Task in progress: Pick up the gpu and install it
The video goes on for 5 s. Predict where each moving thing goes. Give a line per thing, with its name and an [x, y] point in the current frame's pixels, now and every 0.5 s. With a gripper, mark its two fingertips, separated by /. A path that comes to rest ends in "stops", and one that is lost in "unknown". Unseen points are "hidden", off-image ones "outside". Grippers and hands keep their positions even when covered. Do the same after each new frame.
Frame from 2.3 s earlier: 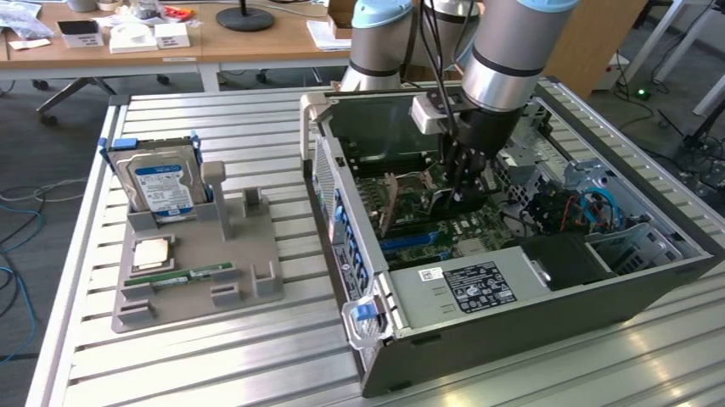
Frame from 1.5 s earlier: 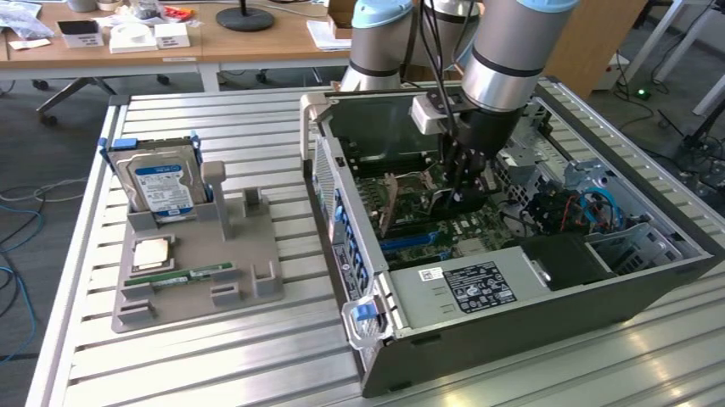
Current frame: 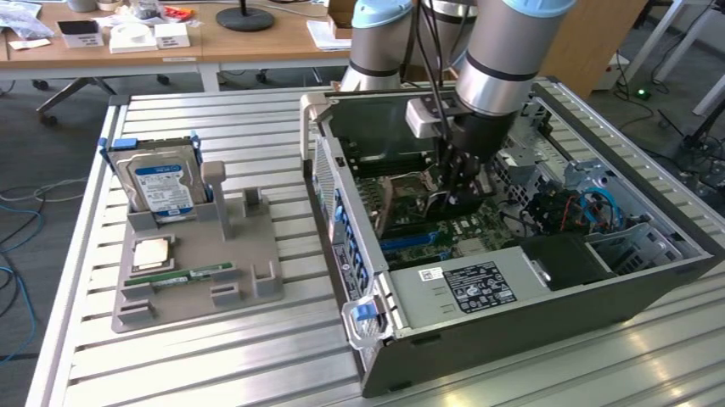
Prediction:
black graphics card: [432, 209] [430, 211] [428, 212] [426, 213] [424, 215] [422, 216] stops
gripper: [443, 199]/[447, 208] [441, 200]/[445, 209] [439, 202]/[443, 211] [437, 204]/[441, 213] [435, 205]/[439, 214] [432, 206]/[437, 215] [431, 207]/[436, 216] stops

